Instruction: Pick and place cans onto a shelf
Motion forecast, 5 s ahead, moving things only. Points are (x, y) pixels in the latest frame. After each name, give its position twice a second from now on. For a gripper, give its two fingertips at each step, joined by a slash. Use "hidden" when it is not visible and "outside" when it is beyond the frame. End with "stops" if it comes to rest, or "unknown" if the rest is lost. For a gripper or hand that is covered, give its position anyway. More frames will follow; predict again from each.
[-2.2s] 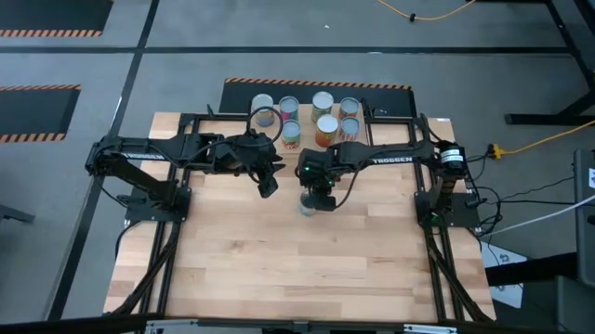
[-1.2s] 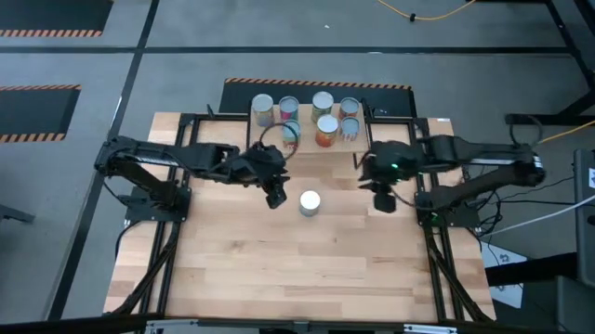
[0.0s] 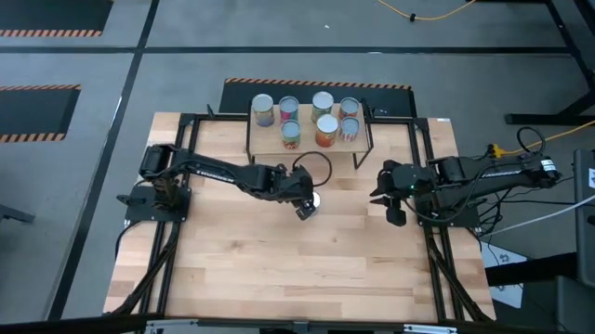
silver-topped can with light blue and orange label: (310, 203) (310, 203) (310, 203) (303, 197) (297, 190) (285, 170) (270, 141) (263, 127) (265, 133) stops
robot's left gripper: (303, 188)/(307, 192) (303, 191)/(306, 195) (303, 192)/(305, 195) (304, 193)/(304, 194) (299, 187)/(299, 187) (273, 158)/(273, 158) (248, 122)/(248, 122) (250, 117)/(250, 117) (255, 119)/(255, 119) (253, 118)/(256, 120) (247, 118)/(250, 120)

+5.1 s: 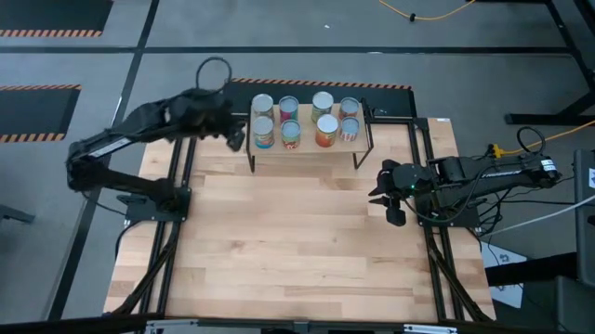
robot's left gripper: (243, 120)/(247, 123) (239, 160)/(241, 165) (250, 184)/(250, 190) (243, 188)/(243, 193) (235, 187)/(235, 192) (235, 187)/(234, 192) (233, 186)/(232, 192) (233, 197)/(232, 202) stops

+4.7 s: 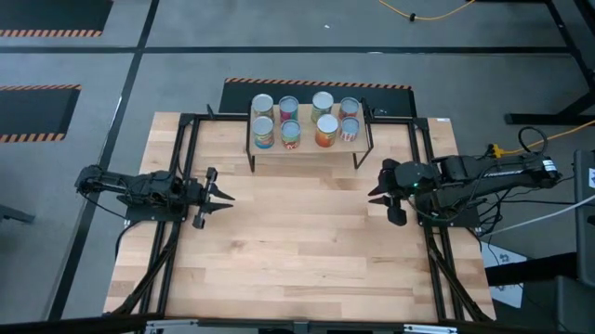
robot's right gripper: (369, 202)/(369, 196) (392, 194)/(390, 187) (392, 196)/(390, 189) (386, 199)/(385, 192) (386, 204)/(384, 198) (379, 202)/(377, 196) stops

